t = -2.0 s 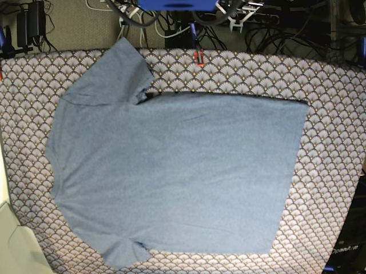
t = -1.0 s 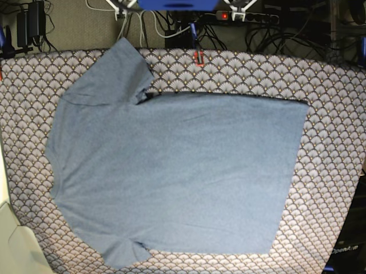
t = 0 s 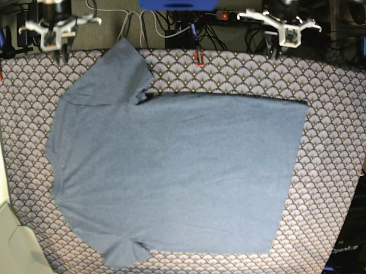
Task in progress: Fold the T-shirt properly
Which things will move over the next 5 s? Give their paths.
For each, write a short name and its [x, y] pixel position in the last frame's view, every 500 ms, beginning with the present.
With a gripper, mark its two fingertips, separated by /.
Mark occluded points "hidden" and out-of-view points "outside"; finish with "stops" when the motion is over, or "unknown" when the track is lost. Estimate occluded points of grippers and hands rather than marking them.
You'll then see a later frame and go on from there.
robot's left gripper: [273, 59]/[269, 58] [287, 88]/[268, 89] [310, 88]/[293, 91] [308, 82]/[292, 86] [313, 84]/[297, 88] [315, 98]/[299, 103] [312, 101]/[297, 107] [309, 106]/[295, 112] [309, 108]/[295, 115] [301, 111]/[300, 111] [301, 118]/[300, 119]
robot's right gripper: [67, 62]/[62, 63] [87, 86]/[70, 85] [83, 76]/[67, 75] [99, 67]/[84, 66] [110, 67]/[103, 67] [106, 70]/[105, 70] [105, 72]/[105, 72] [105, 72]/[104, 72] [105, 72]/[104, 72] [102, 73]/[101, 73] [76, 96]/[75, 96]

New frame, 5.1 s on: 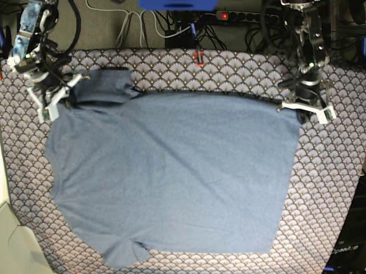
blue T-shirt: [165, 169] [164, 181] [164, 194] [166, 196] [167, 199] stops
robot's left gripper: [301, 123]/[300, 123] [308, 154]/[307, 155] [297, 186]/[296, 187] [296, 196]/[295, 197] [293, 202]/[292, 203] [284, 209]/[283, 210] [288, 211]/[287, 211] [297, 210]/[284, 213] [296, 172]/[283, 175] [297, 167]/[285, 171] [296, 164]/[283, 167]
robot's right gripper: [74, 103]/[73, 103] [77, 127]/[76, 128] [76, 162]/[75, 162] [82, 187]/[81, 187] [89, 198]/[88, 199] [93, 208]/[92, 208] [96, 202]/[95, 202] [102, 201]/[87, 206] [94, 173]/[78, 181] [94, 163]/[78, 171] [79, 165]/[63, 171]

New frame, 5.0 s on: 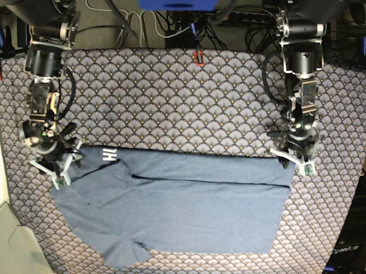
blue T-shirt: [168, 200] [168, 200] [168, 200] [168, 200] [168, 200] [170, 184] [174, 162] [178, 144] [180, 133] stops
robot's left gripper: [296, 164]/[283, 167] [291, 165]/[287, 166] [289, 166]/[288, 166] [290, 165]/[288, 165] [289, 165]/[288, 165] [293, 152]/[292, 152] [310, 119]/[309, 119] [310, 92]/[309, 92] [319, 89]/[318, 89] [321, 86]/[308, 88] [345, 103]/[318, 106]
robot's right gripper: [79, 165]/[63, 171] [62, 165]/[46, 170] [62, 145]/[46, 150] [64, 144]/[49, 148] [57, 145]/[56, 145] [55, 134]/[54, 134] [55, 98]/[53, 99] [59, 73]/[57, 74] [59, 71]/[58, 72] [63, 67]/[53, 71] [34, 86]/[18, 91]

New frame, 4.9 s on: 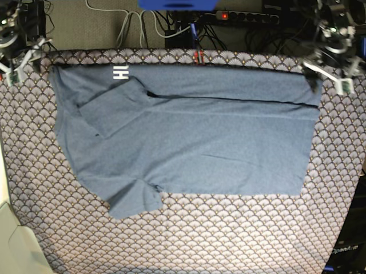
robot's left gripper: [338, 90]/[312, 92] [337, 164]/[310, 169] [320, 189]/[296, 196] [303, 181]/[278, 184] [303, 181]/[278, 184] [303, 182]/[279, 186] [309, 178]/[286, 184] [307, 178]/[285, 184] [298, 180]/[296, 181] [298, 180]/[296, 180] [304, 168]/[303, 168]
robot's right gripper: [39, 72]/[24, 77] [52, 155]/[36, 162] [71, 179]/[57, 184] [83, 175]/[69, 178] [91, 171]/[82, 173] [88, 171]/[87, 172] [88, 170]/[87, 171] [88, 170]/[87, 170] [87, 170]/[86, 170] [82, 167]/[81, 167] [82, 157]/[81, 157]

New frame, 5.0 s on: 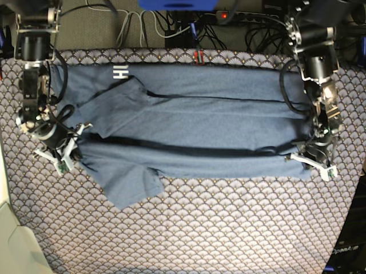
blue T-shirt: [181, 126] [181, 113] [183, 105] [182, 99] stops
robot's left gripper: [304, 168]/[303, 168] [311, 155]/[310, 155] [322, 131]/[321, 131] [323, 116]/[322, 116] [325, 111]/[319, 113] [328, 110]/[314, 116] [326, 110]/[313, 115] [322, 110]/[308, 115] [323, 115]/[309, 120] stops
robot's right gripper: [82, 157]/[81, 157] [70, 136]/[69, 137] [77, 109]/[76, 110] [72, 97]/[70, 98] [74, 89]/[72, 90] [68, 81]/[53, 90] [102, 115]/[86, 127] [117, 146]/[103, 156] [122, 143]/[109, 153] [125, 143]/[119, 148] [126, 146]/[125, 147]

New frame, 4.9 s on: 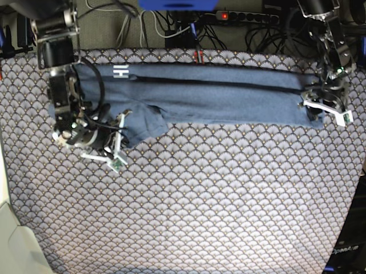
blue T-shirt: [181, 98] [182, 96] [184, 95] [184, 95] [184, 95] [185, 95] [182, 94] [164, 94] [151, 94] [145, 94] [144, 94]
robot's left gripper: [322, 114]/[309, 119] [323, 114]/[309, 120] [323, 114]/[309, 120] [322, 113]/[308, 118] [321, 105]/[308, 110] [315, 108]/[311, 110] [306, 108]/[304, 109] [251, 122]/[248, 123] [187, 125]/[184, 124] [160, 124]/[157, 123] [164, 123]/[150, 119]
robot's right gripper: [127, 142]/[126, 143] [99, 128]/[98, 129] [84, 97]/[83, 97] [95, 91]/[94, 91] stops

